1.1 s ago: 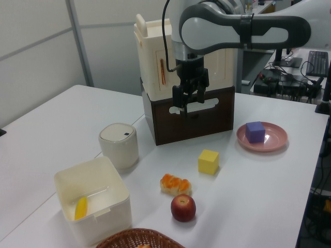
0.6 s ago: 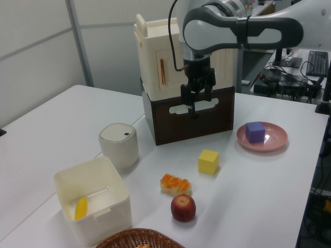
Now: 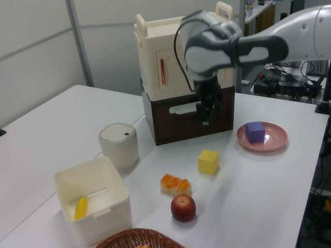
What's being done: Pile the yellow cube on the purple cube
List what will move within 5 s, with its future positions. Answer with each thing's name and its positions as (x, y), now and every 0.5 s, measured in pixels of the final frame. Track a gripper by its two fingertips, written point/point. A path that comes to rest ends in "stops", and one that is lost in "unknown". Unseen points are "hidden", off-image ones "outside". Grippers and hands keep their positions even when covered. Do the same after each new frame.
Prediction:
yellow cube: (208, 162) (208, 162) (208, 162) (209, 160) (214, 151) (238, 129) (252, 120) (253, 118) (256, 118) stops
gripper: (218, 116)/(209, 129) (218, 140)/(210, 154) (217, 149)/(210, 164) (216, 153)/(210, 166) (219, 145)/(215, 153) (246, 125)/(242, 133) (257, 115)/(254, 123) (259, 114)/(257, 122) (262, 114)/(260, 122) (263, 110)/(260, 122) (258, 97)/(255, 110)

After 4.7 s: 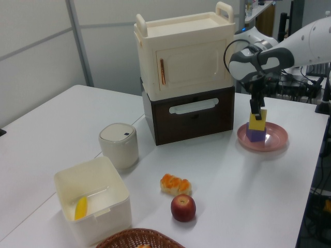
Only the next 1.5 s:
gripper: (262, 107)/(259, 119) (250, 93)/(245, 106) (214, 105)/(202, 118) (199, 110)/(184, 125)

